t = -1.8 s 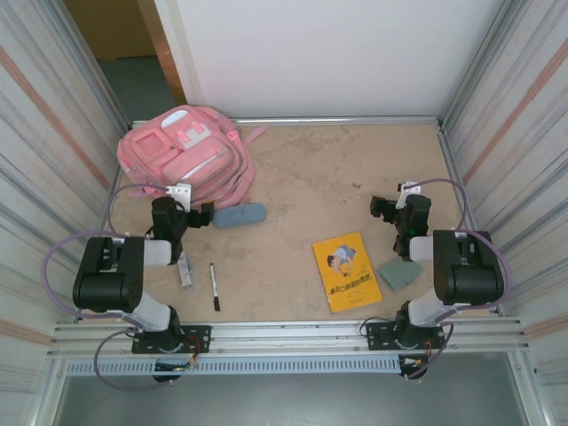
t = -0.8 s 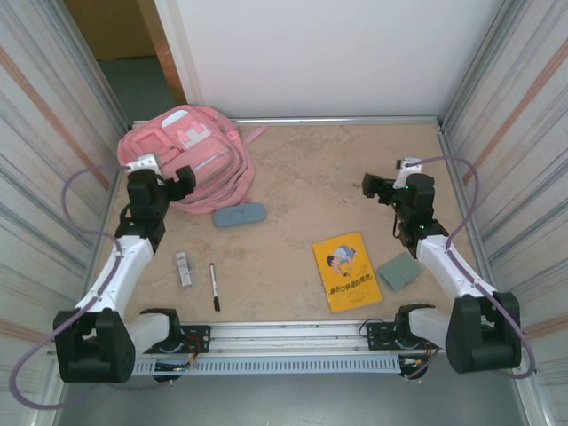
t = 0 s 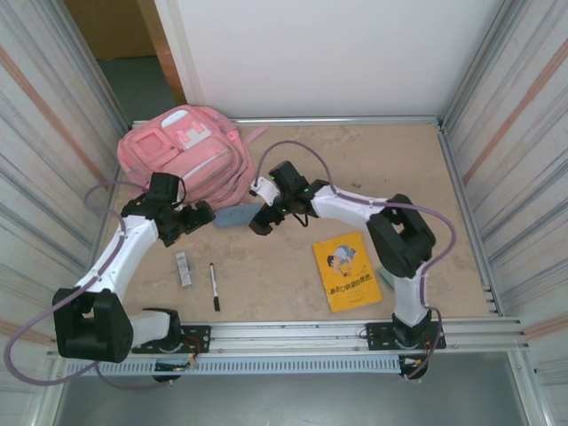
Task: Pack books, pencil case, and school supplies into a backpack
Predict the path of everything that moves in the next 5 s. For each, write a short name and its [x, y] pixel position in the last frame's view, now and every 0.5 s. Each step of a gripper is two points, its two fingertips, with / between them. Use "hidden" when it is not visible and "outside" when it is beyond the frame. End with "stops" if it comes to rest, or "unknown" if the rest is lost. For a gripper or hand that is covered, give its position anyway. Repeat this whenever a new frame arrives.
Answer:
blue-grey pencil case: [240, 215] [233, 217] [233, 218] [237, 221] [289, 226] [378, 217] [393, 224] [409, 230] stops
robot's left gripper: [182, 233]/[209, 217] [182, 236]/[208, 220] [179, 238]/[205, 221] [173, 246]/[197, 226] [183, 248]/[206, 227] [199, 235]/[227, 221] [204, 207]/[232, 193] [217, 172]/[246, 167] [209, 170]/[236, 169] [231, 170]/[231, 170] [271, 209]/[277, 212]
robot's right gripper: [253, 225]/[269, 203] [241, 233]/[249, 209] [245, 238]/[252, 216] [232, 234]/[238, 216] [280, 240]/[290, 228] [381, 223]/[399, 227] [402, 231]/[420, 239] [386, 208]/[416, 217] [356, 205]/[384, 211] [347, 207]/[375, 211] [335, 201]/[361, 206]

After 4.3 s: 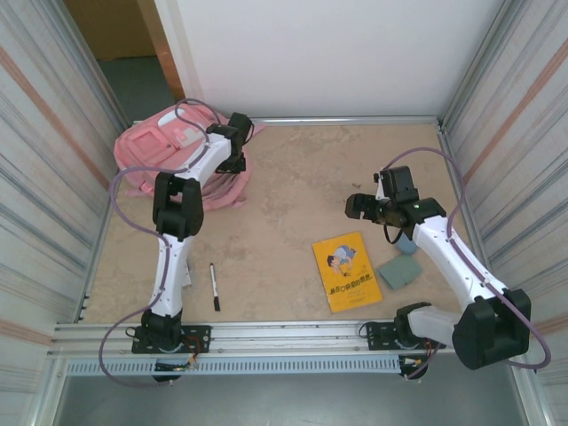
pink backpack: [183, 157] [185, 158] [187, 159] [196, 163] [210, 170] [246, 185] [245, 185] [245, 185] [245, 185] [246, 188] [251, 197]
robot's left gripper: [224, 170]/[231, 170] [261, 188]/[261, 188] [242, 186]/[266, 192] [233, 186]/[250, 188] [267, 197]/[268, 198] [258, 229]/[263, 233] [241, 201]/[271, 214] [254, 190]/[278, 193] [264, 194]/[276, 196] [269, 192]/[270, 192] [267, 184]/[267, 185]
robot's right gripper: [351, 208]/[379, 212] [343, 202]/[370, 206] [324, 200]/[349, 204] [325, 200]/[350, 204] [328, 197]/[355, 202] [323, 195]/[346, 201] [312, 200]/[335, 206] [324, 201]/[347, 207] [324, 206]/[346, 210] [324, 207]/[346, 211] [307, 206]/[325, 205]

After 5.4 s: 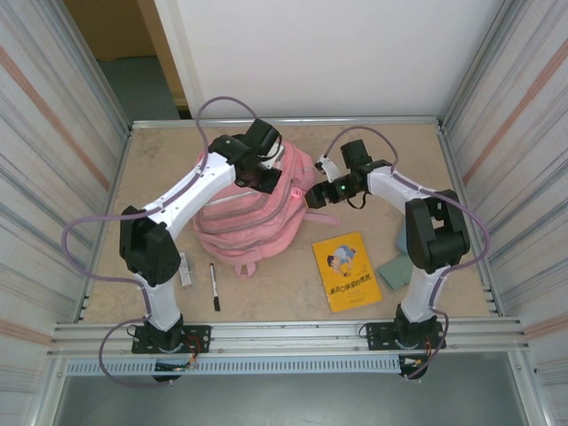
pink backpack: [252, 198] [252, 199] [251, 201] [250, 203] [249, 204] [249, 203] [259, 195] [262, 192] [263, 189] stops
robot's left gripper: [269, 184]/[269, 184] [269, 182]/[270, 182] [265, 174]/[265, 174] [265, 172]/[265, 172] [263, 170]/[263, 170] [265, 169]/[265, 169] [275, 173]/[275, 173] [277, 172]/[281, 173] [250, 192]/[265, 191] [251, 245]/[267, 244] [254, 241]/[270, 239]
robot's right gripper: [306, 202]/[319, 197] [307, 197]/[315, 194] [304, 201]/[311, 199] [303, 209]/[309, 207] [308, 208]/[309, 208] [305, 221]/[305, 221] [292, 239]/[292, 238] [273, 246]/[275, 245] [273, 250]/[280, 249] [282, 239]/[294, 237] [280, 219]/[295, 226]

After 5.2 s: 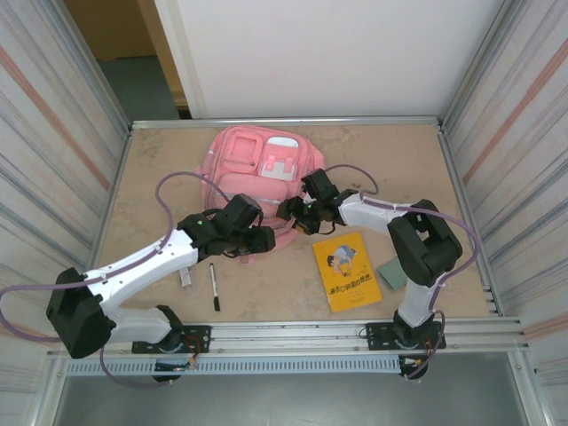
pink backpack: [261, 187] [259, 186] [255, 185] [254, 186] [254, 187] [254, 188] [256, 189] [264, 190] [272, 193] stops
robot's left gripper: [255, 243]/[271, 241] [256, 247]/[273, 245] [256, 247]/[273, 243] [251, 242]/[266, 238] [249, 238]/[255, 237] [253, 238]/[254, 238] [240, 236]/[241, 236] [250, 241]/[250, 241] [283, 244]/[283, 244] [285, 245]/[286, 245] [243, 233]/[243, 233]
robot's right gripper: [278, 218]/[292, 227] [281, 222]/[281, 222] [270, 213]/[270, 213] [264, 215]/[264, 215] [264, 210]/[264, 210] [267, 210]/[267, 210] [283, 206]/[283, 206] [300, 200]/[307, 205] [292, 219]/[307, 231] [290, 238]/[294, 241] [303, 223]/[303, 223]

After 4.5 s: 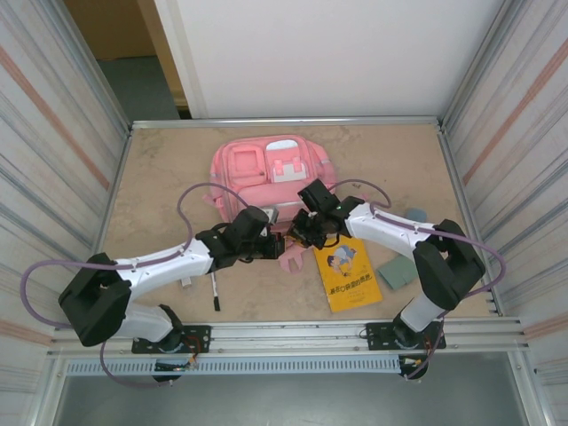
pink backpack: [272, 193] [272, 192] [272, 191] [272, 191] [268, 188] [269, 189] [270, 189] [270, 189] [257, 186] stops
robot's left gripper: [285, 245]/[285, 245] [243, 233]/[243, 233] [275, 241]/[275, 241] [279, 239]/[279, 239] [229, 221]/[229, 221] [210, 212]/[221, 208] [225, 239]/[245, 234] [242, 227]/[266, 220] [238, 220]/[262, 213] [229, 213]/[247, 203] [239, 207]/[241, 206]
robot's right gripper: [290, 238]/[293, 241] [303, 222]/[303, 223] [298, 228]/[311, 240] [304, 234]/[304, 234] [301, 227]/[301, 227] [280, 232]/[286, 236] [286, 230]/[300, 230] [316, 202]/[331, 206] [299, 199]/[305, 202] [292, 195]/[302, 201] [295, 194]/[296, 195]

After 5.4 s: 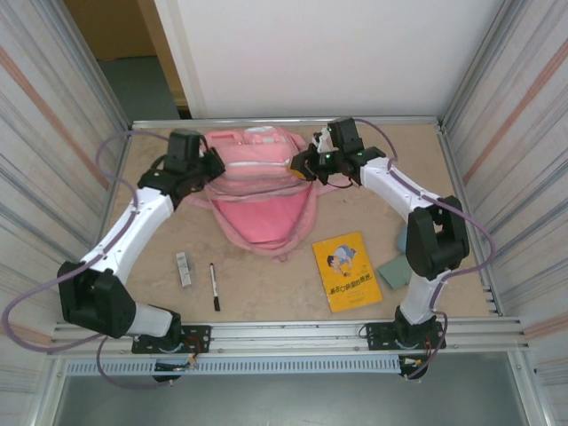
pink backpack: [259, 187] [250, 197] [239, 193] [234, 191] stops
yellow book: [347, 272] [347, 272] [347, 272] [347, 272] [347, 272] [327, 283] [320, 281] [320, 281] [318, 281] [317, 279] [315, 277]
robot's left gripper: [221, 163]/[221, 163] [219, 155]/[219, 155] [211, 215]/[224, 208] [263, 273]/[284, 274] [304, 280]/[325, 282] [302, 284]/[323, 285] [288, 275]/[310, 277] [285, 287]/[307, 289] [295, 285]/[317, 285] [295, 273]/[311, 272] [292, 274]/[299, 273]
robot's right gripper: [287, 169]/[288, 170] [273, 173]/[274, 174] [263, 201]/[268, 203] [331, 226]/[344, 231] [356, 259]/[372, 263] [334, 272]/[348, 274] [330, 271]/[344, 274] [337, 281]/[348, 283] [333, 283]/[342, 285] [331, 284]/[339, 287] [330, 283]/[337, 286]

